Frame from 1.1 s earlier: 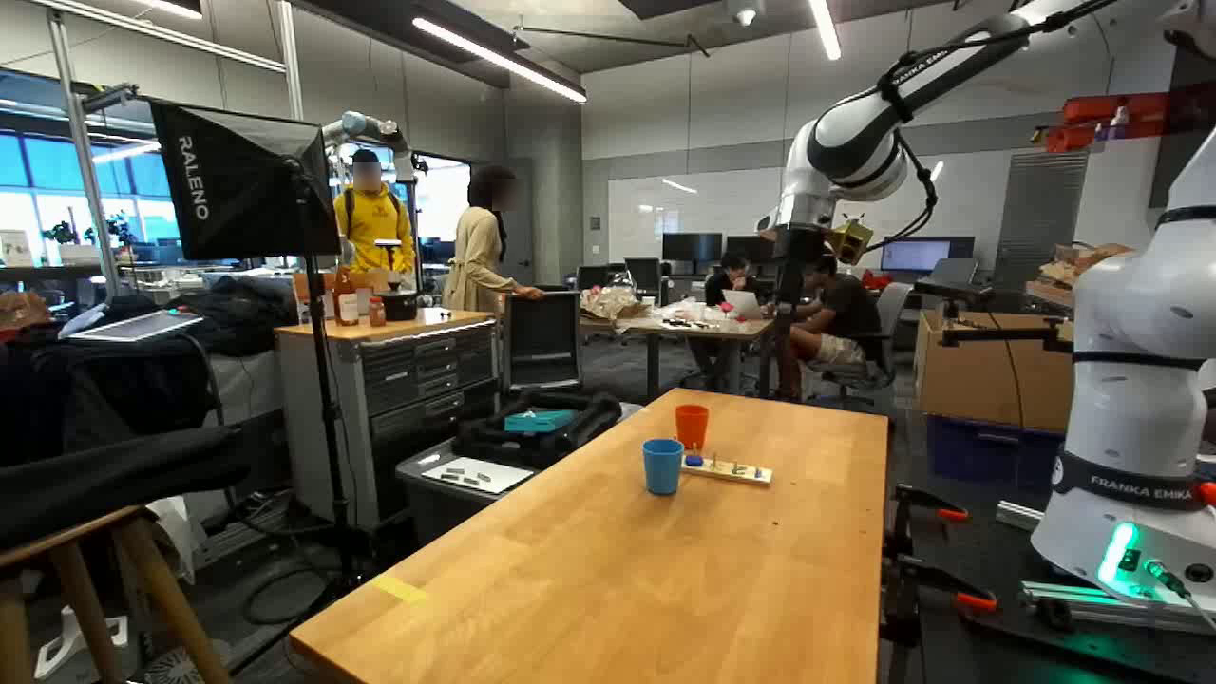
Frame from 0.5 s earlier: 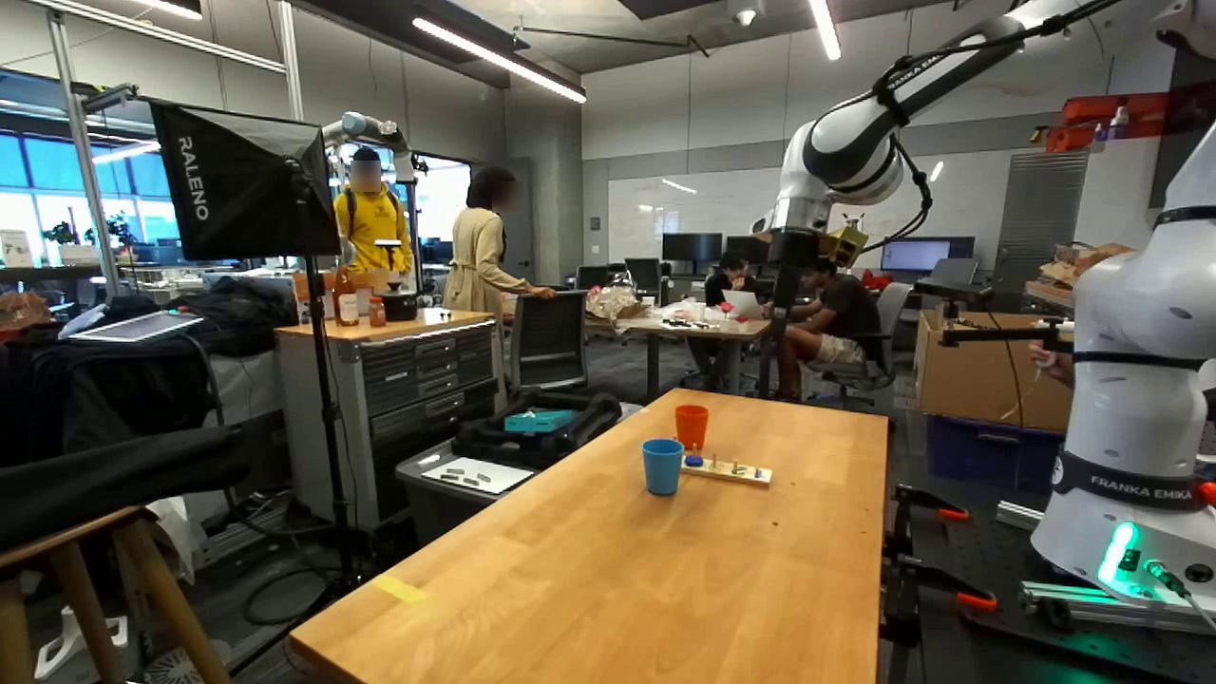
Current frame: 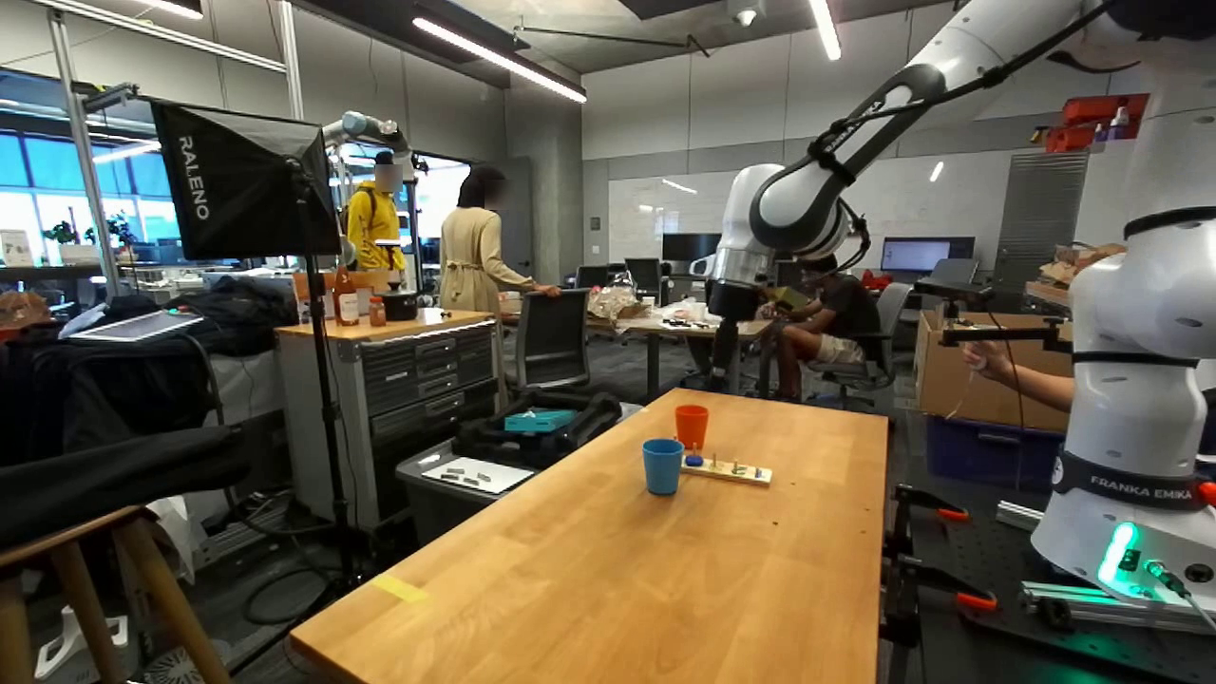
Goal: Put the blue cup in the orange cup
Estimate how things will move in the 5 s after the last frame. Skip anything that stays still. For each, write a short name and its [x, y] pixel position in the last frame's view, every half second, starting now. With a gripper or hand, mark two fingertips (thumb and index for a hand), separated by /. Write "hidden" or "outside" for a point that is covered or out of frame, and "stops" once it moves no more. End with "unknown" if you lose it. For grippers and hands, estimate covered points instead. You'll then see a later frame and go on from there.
blue cup: [661, 466] [661, 466] [653, 467] [647, 469] [645, 471] [644, 471] [644, 471] [632, 460] [639, 422] [653, 377] [679, 374]
operator's hand: [975, 346]/[961, 350] [953, 365]/[940, 371] [945, 362]/[932, 367] [947, 353]/[934, 357] [940, 350]/[926, 354] [929, 359]/[916, 364] [934, 354]/[920, 360] [952, 346]/[938, 351] [976, 349]/[963, 354] [1002, 355]/[988, 361] [1000, 370]/[987, 376]
gripper: [716, 380]/[717, 390] [684, 423]/[681, 440] [672, 445]/[667, 467] [662, 445]/[656, 466] [658, 449]/[652, 469] [646, 456]/[639, 475] [641, 478]/[638, 487] [630, 470]/[629, 471] [621, 419]/[621, 420] [647, 379]/[647, 380] [674, 380]/[673, 380]

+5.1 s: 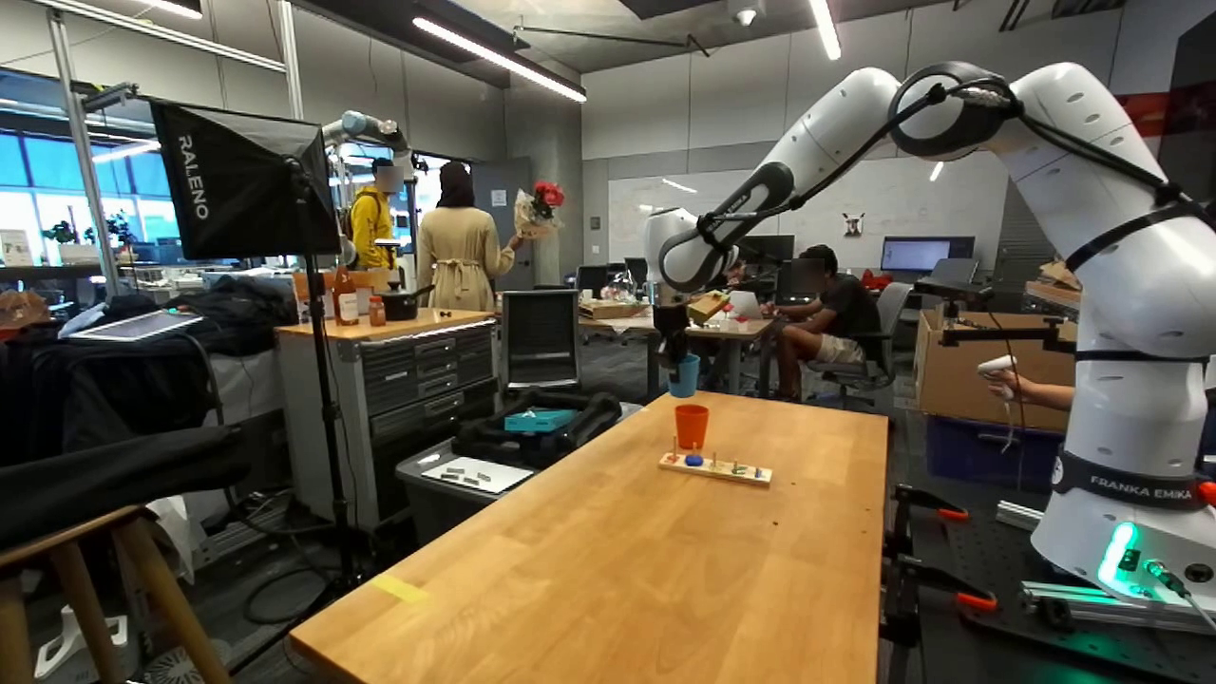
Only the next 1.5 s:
blue cup: [682, 374] [692, 388] [692, 415] [692, 418]
operator's hand: [999, 372]/[986, 378] [994, 377]/[980, 383] [996, 362]/[982, 368] [1022, 315]/[1009, 321]

